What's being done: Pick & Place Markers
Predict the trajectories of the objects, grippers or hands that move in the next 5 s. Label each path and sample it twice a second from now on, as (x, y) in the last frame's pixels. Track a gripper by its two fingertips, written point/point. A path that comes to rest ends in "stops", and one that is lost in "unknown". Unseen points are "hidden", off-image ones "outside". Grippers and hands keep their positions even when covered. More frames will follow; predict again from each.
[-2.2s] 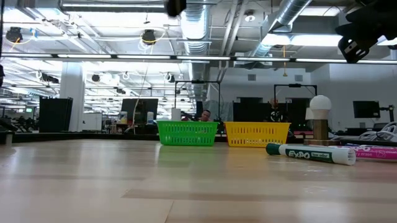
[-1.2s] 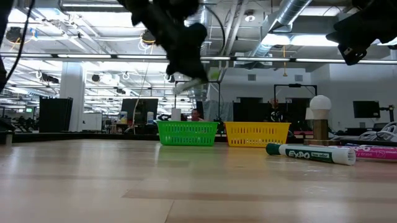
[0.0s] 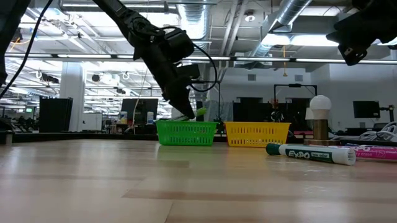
robot's left gripper: (192, 118)/(192, 118) (191, 122)/(192, 122) (194, 100)/(197, 99) outside outside (129, 45)/(127, 24) (129, 77)/(132, 62) (131, 81)/(134, 68) (132, 80)/(135, 67) (133, 77)/(136, 64) (133, 76)/(136, 63)
robot's right gripper: (334, 31)/(327, 39) (334, 30)/(327, 39) (334, 30)/(328, 39) (333, 29)/(328, 40) (338, 22)/(332, 34) (357, 9)/(347, 23) outside/(394, 61) (395, 86)/outside (370, 122)/(383, 128) (372, 144)/(385, 146) (361, 149)/(375, 150)

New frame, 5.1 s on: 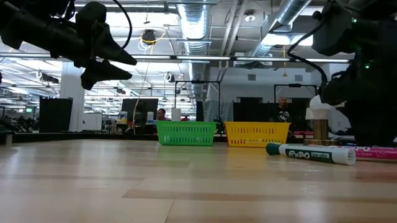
blue capped marker: (376, 149) (377, 149) (366, 141) (317, 108) (245, 40) (212, 9) (210, 7) (210, 6) (210, 6) (210, 5) (195, 33)
robot's left gripper: (133, 76)/(136, 63) (133, 76)/(136, 63) (134, 75)/(137, 61) (137, 67)/(140, 53) (142, 49)/(142, 30) (147, 30)/(144, 8) (187, 13)/outside (211, 16)/outside (220, 15)/outside (221, 7)/outside (213, 41)/(214, 35)
robot's right gripper: (362, 153)/(377, 155) (366, 158)/(372, 158) (359, 154)/(363, 155) (305, 116)/(309, 118) (230, 56)/(232, 60) (206, 7)/(207, 12) outside/(206, 4) outside/(206, 2) outside/(206, 2) outside/(206, 4) (212, 8)/(213, 19)

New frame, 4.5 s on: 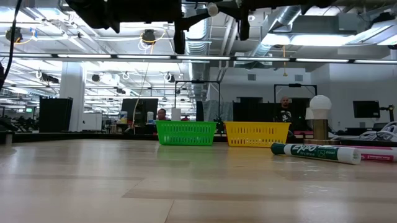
blue capped marker: (210, 5) (195, 33) (184, 61) (192, 89) (192, 107) (192, 116) hidden hidden hidden hidden hidden
robot's left gripper: (221, 7)/outside (213, 41)/(214, 35) (186, 70)/(188, 67) (196, 90)/(197, 89) (189, 118)/(190, 118) (182, 134)/(182, 134) (183, 133)/(183, 133) (189, 66)/(193, 61) (202, 18)/(204, 5) (197, 35)/(201, 20) (185, 58)/(190, 45)
robot's right gripper: outside/(206, 4) (212, 8)/(213, 19) (242, 18)/(242, 26) (269, 16)/(268, 25) (279, 14)/(277, 24) (279, 10)/(277, 20) (279, 10)/(277, 20) (282, 22)/(279, 31) outside/(298, 1) outside/(328, 8) (374, 69)/(356, 84)

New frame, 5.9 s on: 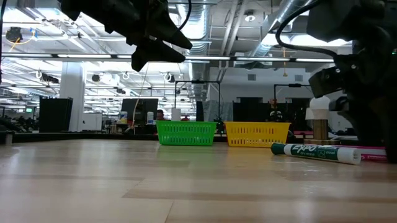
pink Expo marker: (355, 154) (344, 148) (315, 115) (290, 76) hidden hidden hidden hidden hidden hidden hidden
robot's left gripper: (186, 59)/(191, 47) (186, 59)/(191, 47) (186, 59)/(191, 47) (202, 23)/(205, 6) (205, 3)/outside (204, 5)/outside (204, 0)/outside (205, 4)/outside outside outside (204, 1)/outside
robot's right gripper: (390, 163)/(368, 160) (377, 167)/(370, 165) (357, 140)/(355, 140) (275, 52)/(275, 57) outside/(232, 5) outside outside outside outside outside outside

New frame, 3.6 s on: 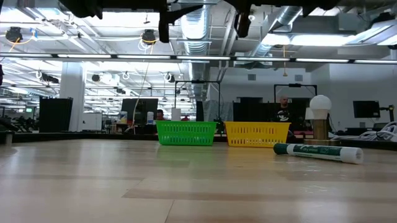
pink Expo marker: hidden hidden hidden hidden hidden (192, 14) (187, 50) (191, 89) (187, 107) (186, 121) hidden
robot's left gripper: (205, 2)/outside outside outside (204, 1)/outside outside (201, 8)/(201, 2) (191, 55)/(192, 52) (193, 93)/(193, 93) (187, 115)/(186, 116) (184, 130)/(183, 131) (184, 130)/(183, 131)
robot's right gripper: outside outside outside outside outside outside/(205, 11) (242, 38)/(241, 47) (254, 52)/(254, 59) (267, 48)/(266, 55) stops

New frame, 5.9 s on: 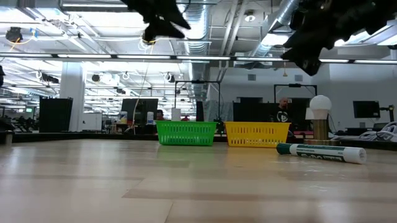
robot's left gripper: (185, 40)/(189, 32) (186, 21)/(189, 5) (175, 42)/(179, 28) (166, 75)/(172, 66) (165, 79)/(169, 72) (165, 79)/(169, 72) (166, 78)/(170, 71) (167, 77)/(171, 69) (168, 71)/(172, 63) stops
robot's right gripper: (282, 49)/(280, 58) (323, 11)/(315, 27) (357, 16)/(346, 36) (314, 38)/(310, 68) (297, 30)/(295, 64) (310, 88)/(318, 102) (311, 126)/(321, 129) (312, 152)/(323, 151) (314, 169)/(325, 164) (318, 168)/(328, 164) (325, 169)/(328, 168)

